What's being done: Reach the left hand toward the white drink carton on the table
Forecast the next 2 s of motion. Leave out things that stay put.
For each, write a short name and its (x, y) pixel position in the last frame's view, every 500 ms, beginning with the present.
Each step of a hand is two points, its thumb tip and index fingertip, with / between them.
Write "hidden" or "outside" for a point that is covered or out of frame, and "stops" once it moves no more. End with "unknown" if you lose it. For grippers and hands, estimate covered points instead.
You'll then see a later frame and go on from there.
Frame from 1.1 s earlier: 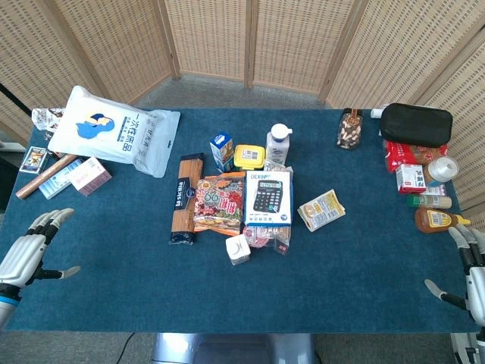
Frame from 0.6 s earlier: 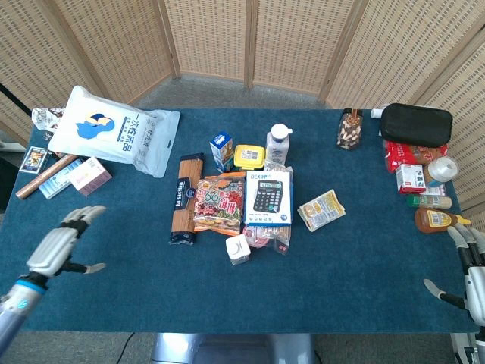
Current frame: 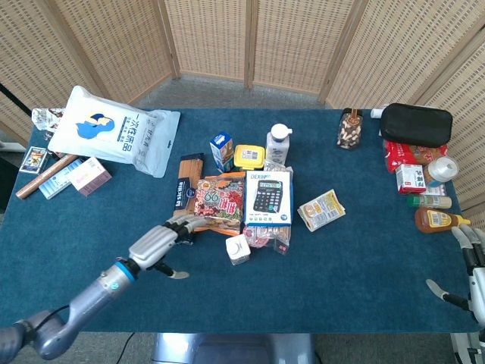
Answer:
white drink carton: (238, 249) (238, 249) (238, 249) (233, 235) (219, 210)
left robot hand: (189, 275)/(208, 221) (215, 274)/(233, 221) (239, 263)/(244, 228) (236, 249)/(239, 219) (221, 229)/(225, 192)

